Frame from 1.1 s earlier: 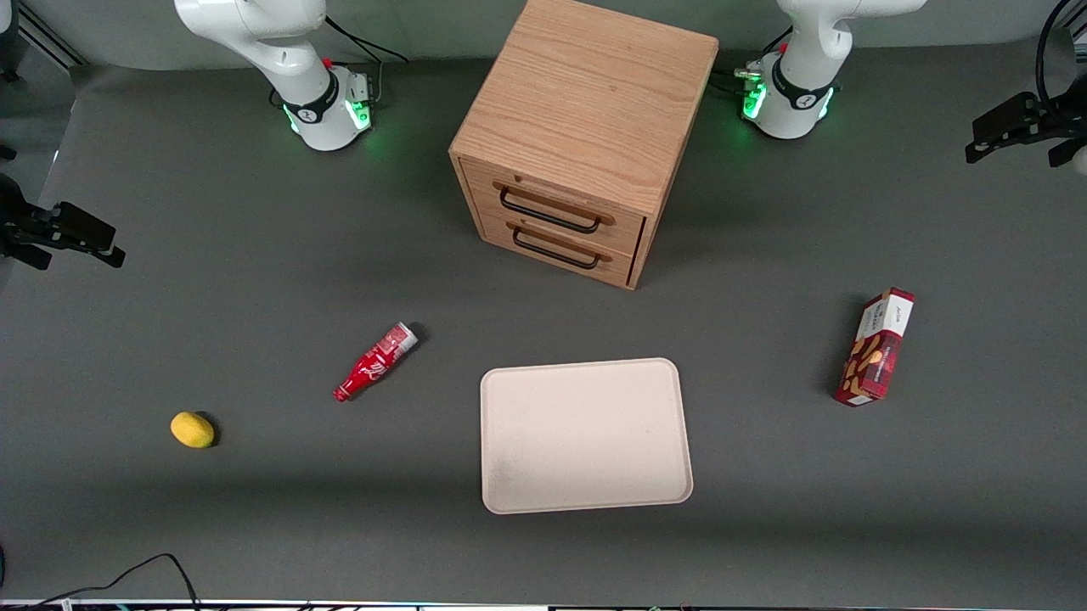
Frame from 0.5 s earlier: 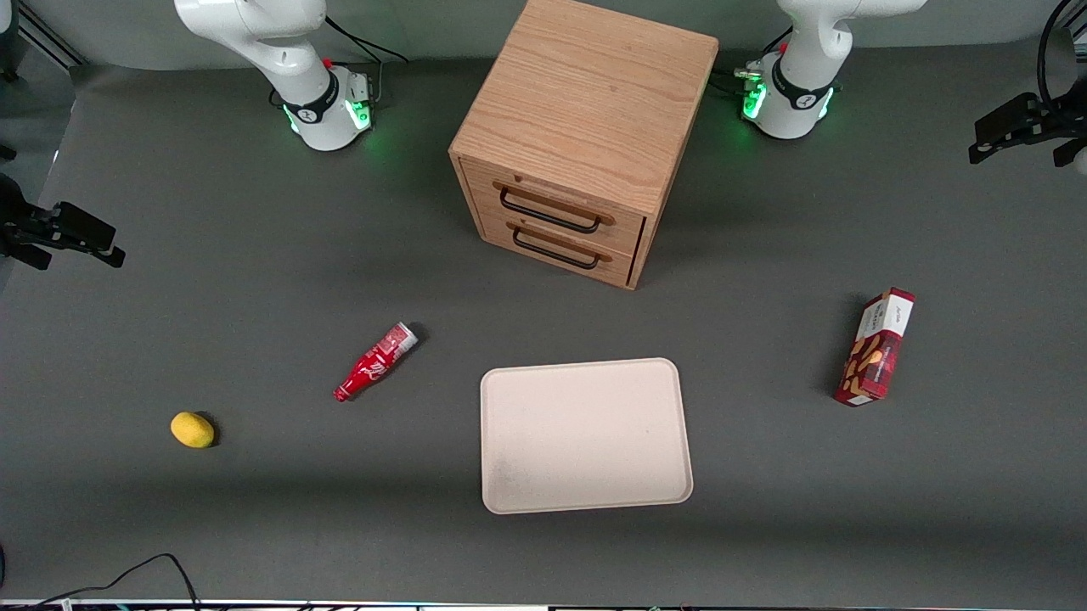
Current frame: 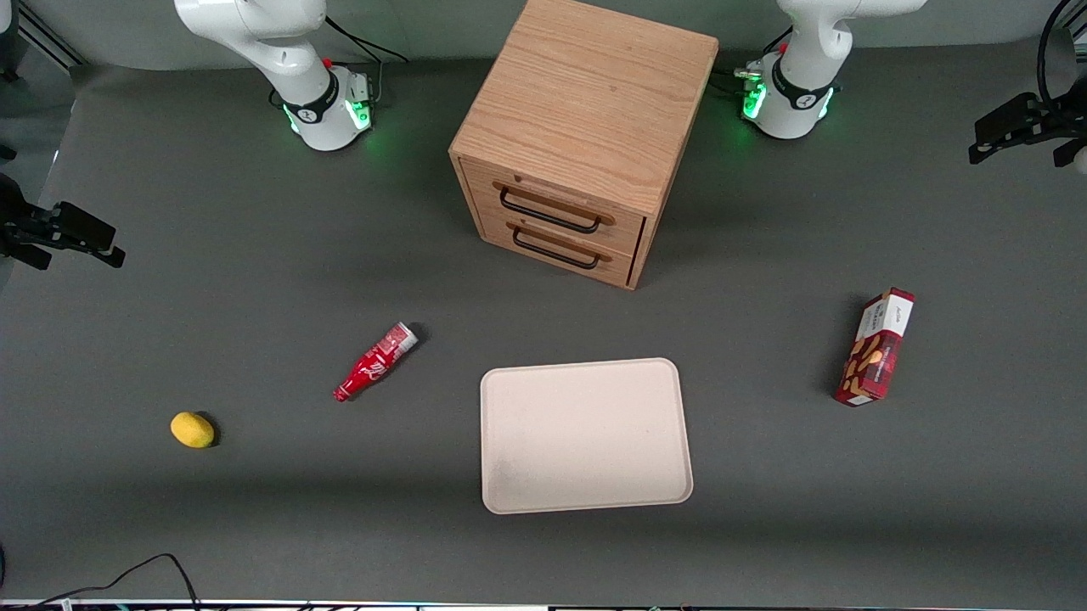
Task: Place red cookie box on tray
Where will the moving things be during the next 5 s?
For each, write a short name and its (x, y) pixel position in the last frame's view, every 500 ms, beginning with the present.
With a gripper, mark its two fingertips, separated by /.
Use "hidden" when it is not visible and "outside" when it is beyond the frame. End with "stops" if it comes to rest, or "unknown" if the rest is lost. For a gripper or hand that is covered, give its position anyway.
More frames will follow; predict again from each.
red cookie box: (875, 346) (875, 346) (875, 346) (875, 346) (875, 346) (875, 346) (875, 349) (907, 337) (937, 318) (803, 329) (713, 372)
gripper: (972, 158)/(1051, 160) (1001, 174)/(1083, 187) (947, 266)/(1007, 291) (892, 315)/(941, 340) (868, 336)/(914, 359) (855, 347)/(884, 360) (863, 352)/(876, 358) (899, 349)/(913, 356) (925, 326)/(943, 332) (780, 326)/(798, 327) (694, 387)/(710, 387)

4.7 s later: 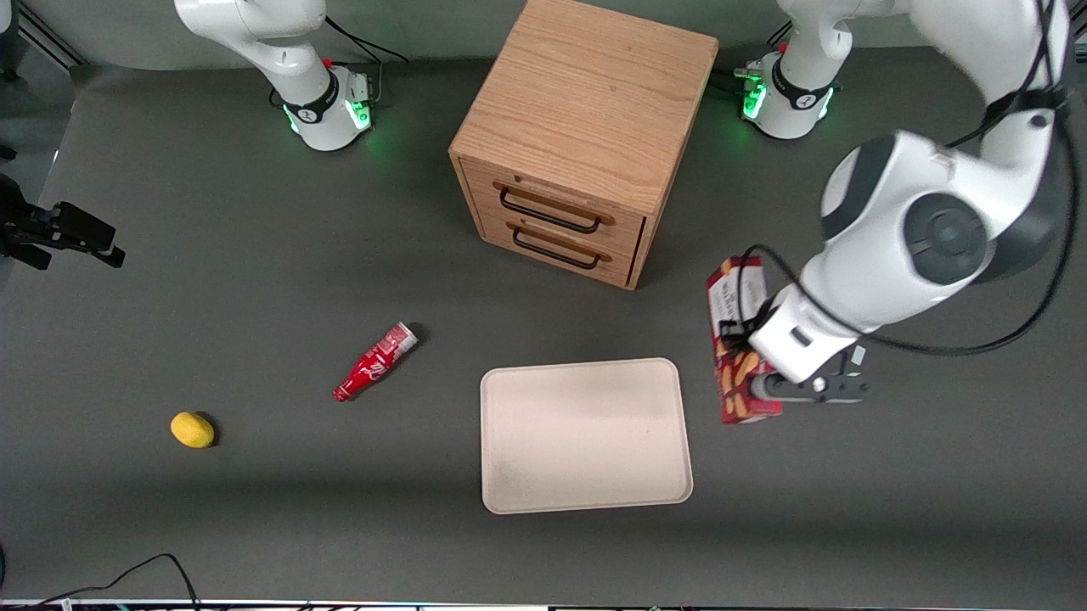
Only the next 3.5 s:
red cookie box: (746, 339) (692, 393) (674, 411) stops
gripper: (732, 351)/(749, 352) (681, 404)/(697, 403) (664, 419)/(678, 418) (662, 419)/(677, 418) (650, 420)/(695, 417) (691, 386)/(748, 379) (889, 280)/(964, 276) (966, 214)/(1042, 214)

